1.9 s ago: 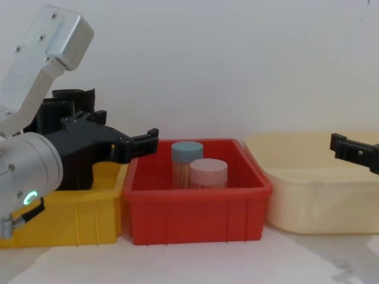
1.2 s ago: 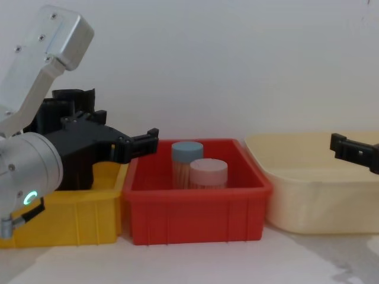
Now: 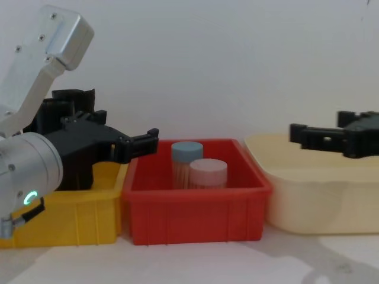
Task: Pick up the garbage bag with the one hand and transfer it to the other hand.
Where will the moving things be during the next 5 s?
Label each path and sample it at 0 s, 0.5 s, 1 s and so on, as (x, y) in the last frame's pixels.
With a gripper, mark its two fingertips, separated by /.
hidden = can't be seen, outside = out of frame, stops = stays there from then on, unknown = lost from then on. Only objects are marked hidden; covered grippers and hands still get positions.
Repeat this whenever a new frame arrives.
pink-lidded toothpick jar: (208, 191) (208, 191) (208, 191) (208, 191) (208, 191) (207, 188) (217, 156) (249, 101) (289, 97) (335, 165) (350, 180)
right gripper: (293, 133)/(341, 120) (242, 144)/(282, 129) (221, 159)/(257, 143) (204, 169)/(240, 151) (188, 179)/(224, 160) (189, 174)/(217, 159) (200, 139)/(223, 127) (232, 84)/(255, 73) (267, 77)/(291, 65) (283, 126)/(312, 108) (290, 148)/(321, 126)

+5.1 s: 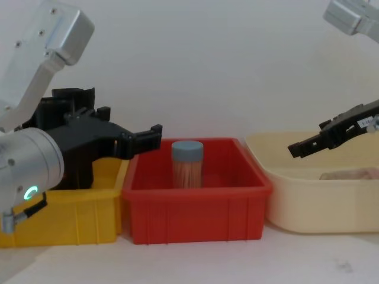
black garbage bag roll with label: (56, 159) (56, 159) (56, 159) (56, 159) (56, 159) (56, 159) (56, 158) (58, 154) (61, 135) (86, 83) (128, 72)
left gripper: (159, 137)/(107, 115) (161, 115)/(109, 97) (124, 119)/(67, 103) (91, 123)/(34, 107) (58, 127)/(0, 111) (68, 124)/(13, 110) (76, 122)/(28, 110) (76, 119)/(49, 110) (78, 100)/(52, 91) (104, 49)/(80, 42) (145, 38)/(124, 31)

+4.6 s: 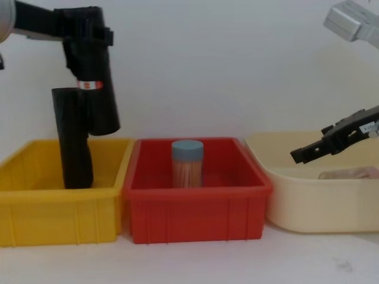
black garbage bag roll with label: (92, 71) (137, 72) (182, 73) (212, 74) (216, 74) (218, 74) (218, 74) (218, 74) (245, 76) (282, 85) (292, 123)
left gripper: (110, 37)/(87, 31) (154, 38)/(134, 31) (198, 38)/(180, 32) (227, 39)/(211, 32) (232, 39)/(215, 33) (234, 39)/(217, 33) (237, 38)/(215, 31) (241, 37)/(212, 28) stops
right gripper: (294, 156)/(324, 134) (290, 152)/(320, 130) (286, 148)/(316, 126) (267, 132)/(297, 111) (232, 118)/(260, 99) (208, 118)/(235, 100) (201, 117)/(225, 101) (202, 116)/(222, 102) (230, 116)/(248, 104) (272, 120)/(290, 108) (296, 138)/(318, 123)

